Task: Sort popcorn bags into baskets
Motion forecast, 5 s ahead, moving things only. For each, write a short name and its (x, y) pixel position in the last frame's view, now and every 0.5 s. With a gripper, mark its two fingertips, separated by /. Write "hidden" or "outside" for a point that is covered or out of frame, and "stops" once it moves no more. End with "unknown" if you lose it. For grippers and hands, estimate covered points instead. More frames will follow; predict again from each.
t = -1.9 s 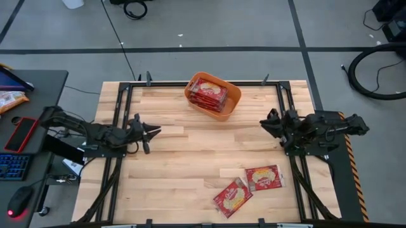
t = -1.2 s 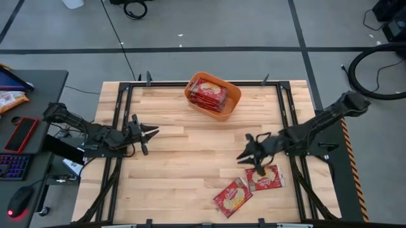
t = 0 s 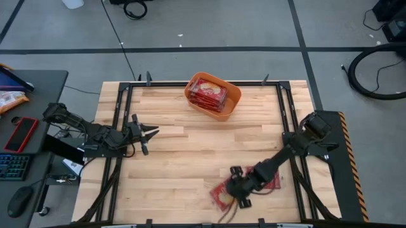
red popcorn bag: (228, 192) (224, 181) (220, 169) (216, 158) (217, 158) (214, 156) (207, 150) (201, 130) (201, 112) (203, 103) (206, 93)
robot's right gripper: (231, 192)/(230, 189) (221, 164)/(220, 160) (220, 171)/(219, 166) (221, 171)/(218, 162) (223, 168)/(221, 163) (220, 166)/(219, 166) (208, 154)/(208, 154) (203, 134)/(203, 134) (204, 93)/(204, 93) (208, 81)/(209, 80) (217, 115)/(217, 112)

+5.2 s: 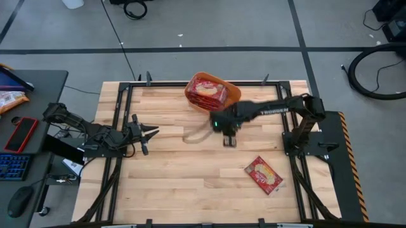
red popcorn bag: (265, 175) (265, 175) (264, 175) (258, 170) (246, 157) (235, 153) (223, 148) (216, 145) stops
robot's right gripper: (226, 134)/(226, 131) (255, 172)/(256, 169) (272, 186)/(273, 184) (267, 165)/(267, 165) (248, 145)/(248, 144) (256, 158)/(256, 158) (231, 140)/(231, 139) (216, 150)/(216, 150) (226, 159)/(226, 159) (233, 149)/(233, 149) (224, 151)/(224, 149)

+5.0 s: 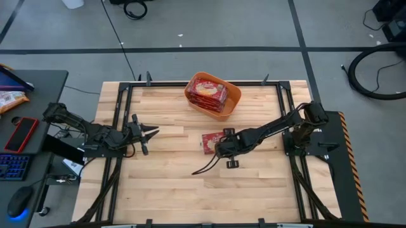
red popcorn bag: (217, 142) (217, 142) (217, 142) (216, 142) (213, 142) (202, 132) (204, 96) (209, 88) stops
robot's right gripper: (224, 151)/(224, 149) (216, 156)/(216, 147) (221, 154)/(221, 146) (221, 152)/(221, 147) (220, 150)/(220, 150) (207, 137)/(207, 137) (208, 97)/(208, 97) (209, 90)/(209, 89) (213, 95)/(214, 92) (222, 105)/(224, 102) (233, 118)/(235, 115)

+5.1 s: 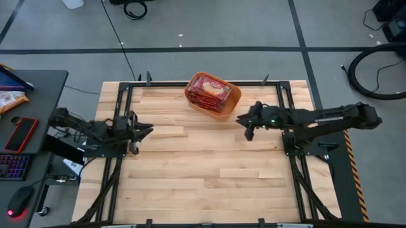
robot's left gripper: (154, 125)/(154, 128) (152, 134)/(151, 137) (151, 134)/(150, 137) (150, 131)/(150, 134) (155, 131)/(155, 134) (154, 116)/(155, 118) (150, 105)/(151, 107) (150, 106)/(151, 108) (148, 102)/(150, 104) (150, 105)/(151, 107) (153, 111)/(154, 113)
robot's right gripper: (235, 121)/(237, 117) (241, 121)/(242, 118) (245, 118)/(246, 114) (255, 110)/(256, 107) (259, 113)/(259, 110) (254, 119)/(254, 116) stops

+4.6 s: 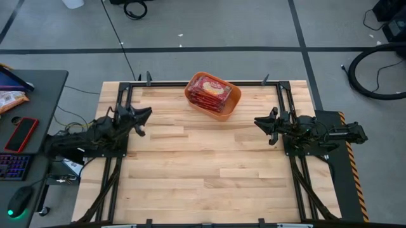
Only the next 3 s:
robot's left gripper: (151, 107)/(152, 109) (153, 113)/(154, 115) (155, 117)/(155, 120) (155, 123)/(156, 125) stops

